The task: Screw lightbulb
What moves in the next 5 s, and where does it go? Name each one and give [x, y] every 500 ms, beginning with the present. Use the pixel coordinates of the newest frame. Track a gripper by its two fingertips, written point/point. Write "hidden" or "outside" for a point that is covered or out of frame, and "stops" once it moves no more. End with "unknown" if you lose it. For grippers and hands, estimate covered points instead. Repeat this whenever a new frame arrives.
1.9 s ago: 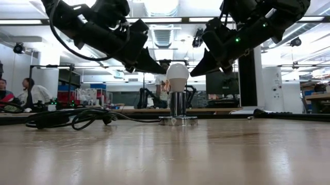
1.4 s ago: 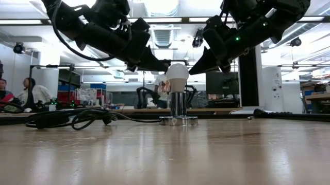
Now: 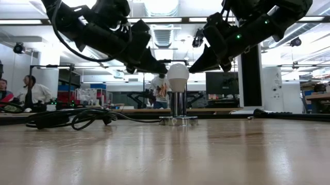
robot's left gripper: [167, 72]/[167, 72] [164, 75]/[164, 75] [168, 69]/[168, 69] [165, 71]/[165, 71] [168, 67]/[168, 67] [168, 75]/[168, 75] [167, 77]/[167, 77] [168, 74]/[168, 74] [169, 73]/[169, 73] [168, 74]/[168, 74] [163, 80]/[163, 80]
robot's right gripper: [190, 70]/[190, 70] [191, 72]/[191, 72] [193, 73]/[193, 73] [189, 68]/[189, 68] [194, 75]/[194, 75] [190, 72]/[190, 72] [191, 74]/[191, 74] [194, 77]/[194, 77] [190, 73]/[190, 73] [189, 72]/[189, 72] [195, 79]/[195, 79]

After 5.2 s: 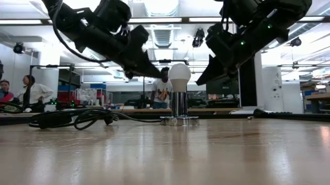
robot's left gripper: [164, 76]/[164, 76] [167, 73]/[167, 73] [166, 73]/[166, 73] [165, 72]/[165, 72] [167, 69]/[167, 69] [166, 70]/[166, 70] [163, 74]/[163, 74] [165, 74]/[165, 74] [165, 75]/[165, 75] [163, 74]/[163, 74] [165, 71]/[165, 71]
robot's right gripper: [198, 83]/[198, 83] [191, 75]/[191, 75] [190, 73]/[190, 73] [194, 80]/[194, 80] [189, 72]/[189, 72] [189, 72]/[189, 72] [190, 72]/[190, 72] [191, 74]/[191, 74] [188, 70]/[188, 70] [191, 74]/[191, 74] [188, 70]/[188, 70]

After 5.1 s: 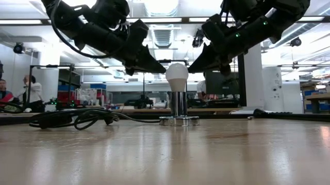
robot's left gripper: [165, 72]/[165, 72] [166, 71]/[166, 71] [165, 72]/[165, 72] [167, 73]/[167, 73] [163, 76]/[163, 76] [166, 70]/[166, 70] [166, 71]/[166, 71] [159, 67]/[159, 67] [165, 69]/[165, 69] stops
robot's right gripper: [188, 70]/[188, 70] [188, 68]/[188, 68] [192, 74]/[192, 74] [189, 70]/[189, 70] [193, 75]/[193, 75] [189, 70]/[189, 70] [189, 67]/[189, 67] [193, 74]/[193, 74] [190, 71]/[190, 71] [190, 68]/[190, 68] [194, 75]/[194, 75]

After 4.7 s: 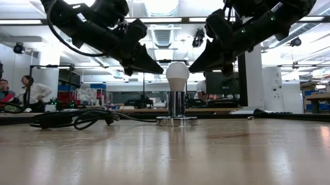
bundled black power cord: [82, 119] [83, 119] [86, 119] [93, 118] [98, 118] [98, 118] [97, 118] [97, 118] [96, 118] [94, 118] [91, 119]
robot's left gripper: [163, 71]/[163, 71] [166, 74]/[166, 74] [165, 75]/[165, 75] [157, 84]/[157, 84] [161, 96]/[161, 96] [172, 109]/[175, 108] [176, 116]/[180, 115] [176, 117]/[180, 116] [175, 116]/[180, 114] [175, 106]/[179, 103] [161, 102]/[164, 99]
robot's right gripper: [190, 69]/[190, 69] [192, 74]/[192, 74] [189, 68]/[189, 68] [196, 78]/[196, 78] [200, 83]/[200, 83] [198, 83]/[198, 85] [176, 86]/[180, 89] [173, 84]/[177, 86] [179, 79]/[183, 83] [193, 85]/[197, 88] [195, 87]/[198, 89]

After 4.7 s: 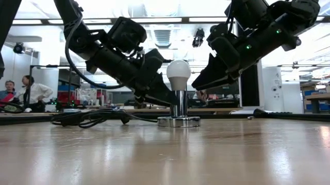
white lightbulb: [178, 76] [173, 76] [167, 76] [167, 76] [168, 76] [169, 76] [168, 76] [166, 76] stops
chrome lamp base: [178, 110] [172, 110] [166, 110] stops
bundled black power cord: [94, 118] [89, 119] [84, 120] [83, 120] [83, 120] [84, 120] [85, 120] [86, 120] [89, 120] [92, 120] [94, 120]
robot's left gripper: [174, 106]/[178, 104] [159, 90]/[162, 86] [147, 76]/[147, 76] [151, 74]/[151, 74] [156, 68]/[156, 68] [156, 70]/[156, 70] [152, 71]/[152, 71] [156, 74]/[156, 74] [151, 81]/[151, 81] [147, 75]/[147, 75] [153, 73]/[153, 73]
robot's right gripper: [193, 86]/[197, 88] [192, 83]/[195, 86] [186, 72]/[187, 74] [181, 67]/[181, 67] [183, 69]/[183, 69] [181, 67]/[181, 67] [186, 73]/[186, 73] [175, 74]/[175, 74] [174, 73]/[174, 73] [181, 83]/[181, 83] [176, 75]/[176, 75]

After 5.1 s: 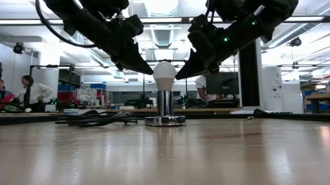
bundled black power cord: [98, 119] [105, 119] [111, 118] [119, 118] [131, 118] [148, 118] [167, 118] [183, 118] [185, 118] stops
robot's left gripper: [153, 73]/[153, 73] [145, 79]/[145, 79] [153, 71]/[153, 71] [153, 75]/[153, 75] [148, 78]/[148, 78] [152, 69]/[152, 69] [154, 72]/[154, 72] [150, 76]/[150, 76] [150, 72]/[150, 72] [147, 52]/[147, 52] [151, 63]/[151, 63]
robot's right gripper: [176, 76]/[176, 76] [184, 86]/[184, 86] [176, 74]/[176, 74] [178, 76]/[178, 76] [188, 86]/[188, 86] [177, 71]/[177, 71] [176, 69]/[176, 69] [186, 80]/[186, 80] [183, 76]/[183, 76] [182, 61]/[182, 61] [185, 59]/[185, 59]

